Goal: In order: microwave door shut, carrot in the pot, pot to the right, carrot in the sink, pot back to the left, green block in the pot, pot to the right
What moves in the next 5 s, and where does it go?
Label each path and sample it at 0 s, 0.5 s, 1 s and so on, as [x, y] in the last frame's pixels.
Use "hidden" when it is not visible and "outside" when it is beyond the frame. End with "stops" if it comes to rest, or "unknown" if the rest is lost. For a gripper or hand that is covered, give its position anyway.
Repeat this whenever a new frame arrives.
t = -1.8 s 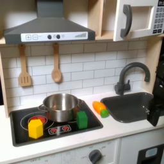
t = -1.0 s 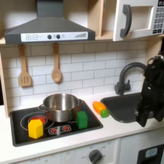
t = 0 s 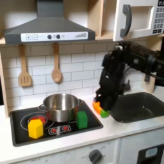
gripper: [108, 107] [92, 91] [76, 72] [68, 61] [66, 48] [65, 42] [60, 41] [58, 39] [58, 37] [65, 41] [75, 45]

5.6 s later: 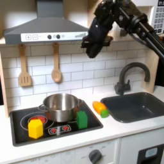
white microwave door: [139, 19] [139, 19] [139, 19] [139, 19] [138, 19] [137, 18] [136, 18] [135, 18] [134, 17] stops
gripper: [91, 54] [109, 58] [125, 60] [134, 60] [131, 58] [129, 55] [123, 52] [115, 50] [113, 48] [114, 51] [113, 54]

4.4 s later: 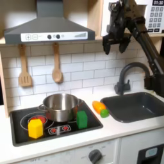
gripper: [113, 50] [113, 53] [110, 62] [107, 73] [106, 83] [104, 88] [104, 88] [102, 90] [100, 95] [102, 103] [100, 109]

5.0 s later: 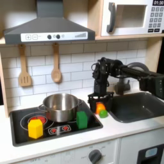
orange toy carrot: [101, 109] [101, 110] [102, 107] [96, 97] [87, 91] [73, 92] [66, 96] [62, 109] [63, 109] [65, 110] [69, 109]
steel pot: [61, 107] [61, 107] [61, 107] [61, 107] [61, 107] [61, 107] [61, 107] [61, 107] [61, 107] [62, 107] [65, 107]
gripper: [100, 109] [99, 112] [99, 108] [97, 94] [84, 91] [69, 92] [63, 96] [63, 100] [63, 104] [66, 108] [71, 108]

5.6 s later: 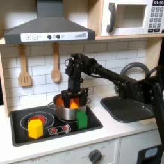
orange toy carrot: [73, 108] [78, 107] [83, 107] [88, 106] [92, 105] [96, 105] [98, 104] [99, 100] [101, 94] [108, 88] [117, 89]
steel pot: [70, 106] [75, 106] [79, 105] [84, 104] [88, 104] [91, 104] [93, 104] stops
gripper: [74, 105] [76, 105] [81, 105] [88, 105] [95, 105] [97, 105] [97, 105] [97, 101] [99, 92] [106, 85] [115, 87]

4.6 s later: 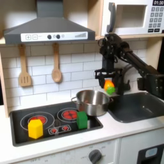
orange toy carrot: [109, 87] [119, 90] [127, 95] [125, 104] [120, 117] [124, 117] [124, 117] [123, 117] [122, 117] [123, 117] [122, 117]
gripper: [108, 85] [117, 88] [125, 93] [128, 97] [125, 94] [114, 87] [101, 85] [95, 89] [93, 94] [88, 98] [83, 100]

